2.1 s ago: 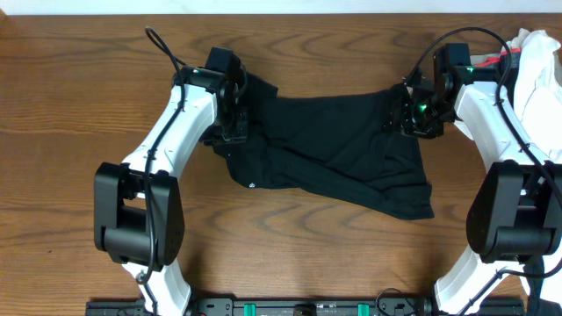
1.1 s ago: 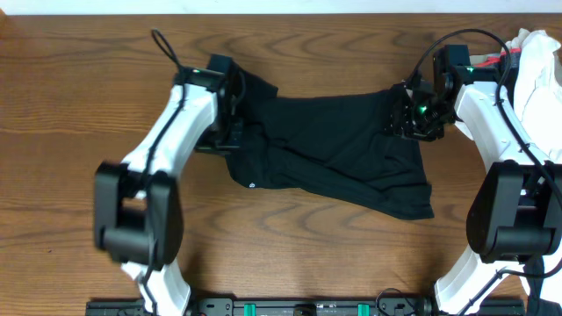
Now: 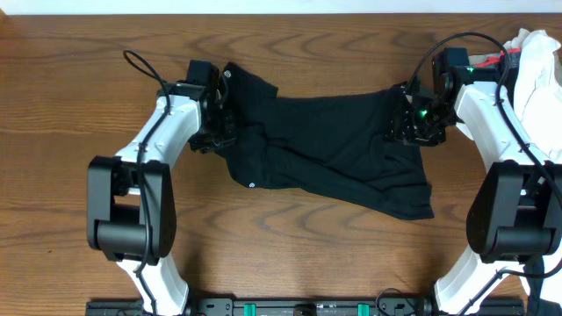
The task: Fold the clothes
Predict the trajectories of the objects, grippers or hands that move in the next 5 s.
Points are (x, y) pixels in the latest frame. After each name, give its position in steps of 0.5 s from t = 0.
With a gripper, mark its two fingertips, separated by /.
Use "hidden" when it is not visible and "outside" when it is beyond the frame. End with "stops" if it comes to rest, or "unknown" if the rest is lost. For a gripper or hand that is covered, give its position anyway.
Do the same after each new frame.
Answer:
black t-shirt: (325, 146) (325, 146) (325, 146) (325, 146) (320, 147) (305, 154) (297, 164) stops
robot's left gripper: (220, 145)/(233, 141) (230, 141)/(243, 138) (226, 135)/(241, 131) (232, 140)/(248, 138) (230, 144)/(231, 144) (164, 181)/(165, 181) (151, 209)/(153, 208) stops
robot's right gripper: (385, 138)/(403, 141) (384, 138)/(403, 141) (384, 138)/(404, 141) (385, 138)/(403, 141) (385, 139)/(403, 142) (385, 143)/(404, 146) (388, 150)/(409, 153) (381, 200)/(400, 204) (376, 224)/(390, 227) (389, 208)/(392, 209) (372, 225)/(390, 229)

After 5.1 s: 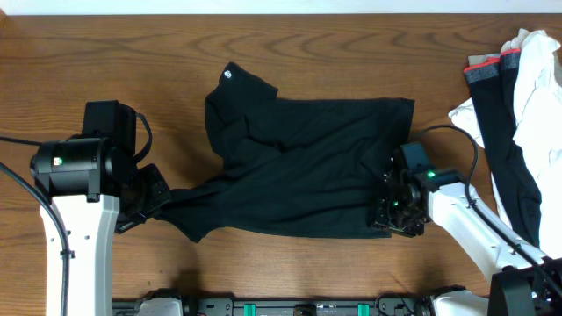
black t-shirt: (297, 164) (297, 164) (297, 164) (297, 164) (297, 165) (301, 168) (304, 170) stops
robot's left gripper: (150, 210)/(151, 209) (150, 210)/(151, 209) (150, 210)/(151, 209) (150, 210)/(152, 209) (150, 210)/(152, 209) (150, 210)/(152, 209) (142, 213)/(158, 206) (154, 150)/(180, 144) (223, 139)/(241, 141) (219, 133)/(230, 134) (227, 125)/(245, 129)
robot's right gripper: (370, 224)/(387, 229) (376, 225)/(382, 228) (410, 229)/(410, 229) (380, 219)/(399, 229) (369, 216)/(384, 225) (403, 240)/(403, 240) (423, 231)/(423, 231) (410, 185)/(436, 202) (388, 164)/(415, 173) stops

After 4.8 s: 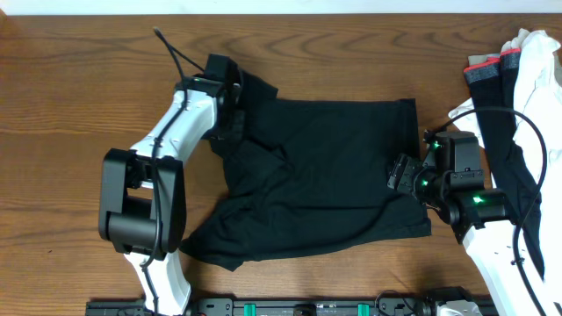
black t-shirt: (306, 172) (306, 172) (306, 172) (300, 170) (291, 167) (283, 165) (279, 164) (279, 164) (279, 164) (279, 164) (270, 166)
robot's left gripper: (218, 132)/(236, 135) (227, 123)/(246, 126) (223, 135)/(224, 135) (161, 117)/(174, 117) (184, 121)/(203, 121) (224, 132)/(241, 137) (222, 131)/(226, 133) (234, 134)/(252, 144) (229, 138)/(244, 145) (197, 143)/(197, 143) (119, 156)/(130, 154)

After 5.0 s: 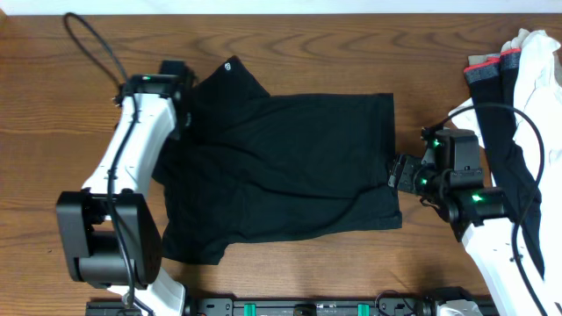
robot's left gripper: (119, 156)/(130, 154) (113, 158)/(134, 151) (174, 134)/(192, 132) (191, 135)/(208, 134) stops
robot's right gripper: (387, 162)/(413, 168) (386, 137)/(404, 142) (382, 121)/(397, 127) (378, 92)/(388, 100) (379, 96)/(392, 105) (379, 96)/(383, 99) (393, 87)/(393, 87) (387, 99)/(394, 105) (383, 100)/(389, 104) (381, 95)/(385, 98) (388, 105)/(388, 105)

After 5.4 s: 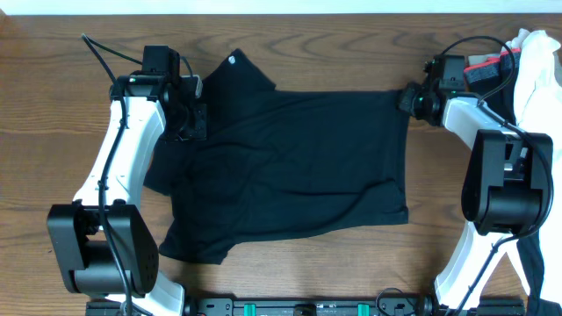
black t-shirt: (273, 162) (275, 161) (276, 160) (268, 151) (254, 137) (243, 126) stops
robot's left gripper: (191, 133)/(209, 132) (191, 121)/(209, 120) (210, 98)/(213, 98) (214, 89)/(214, 89) (171, 64)/(176, 62) (151, 67)/(168, 64) (106, 56)/(135, 52) (102, 89)/(133, 84) (104, 101)/(136, 95) stops
robot's right gripper: (408, 101)/(408, 101) (417, 71)/(431, 75) (383, 86)/(394, 90) (355, 99)/(364, 101) (333, 110)/(343, 111) (358, 125)/(374, 125) (362, 160)/(378, 157) (358, 162)/(369, 160) (357, 164)/(372, 161) (358, 152)/(372, 149) (357, 156)/(370, 154)

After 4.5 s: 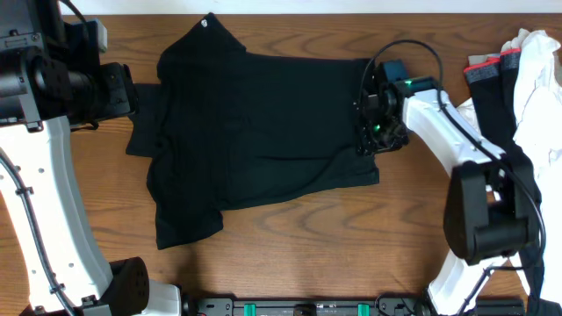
robot's right gripper: (358, 152)/(372, 149) (357, 156)/(370, 154) (362, 164)/(362, 164) (377, 195)/(377, 195) (366, 159)/(378, 158) (371, 85)/(381, 87) (366, 56)/(376, 60) (360, 60)/(368, 65) (376, 61)/(382, 66) (371, 64)/(377, 68) (368, 63)/(376, 68)

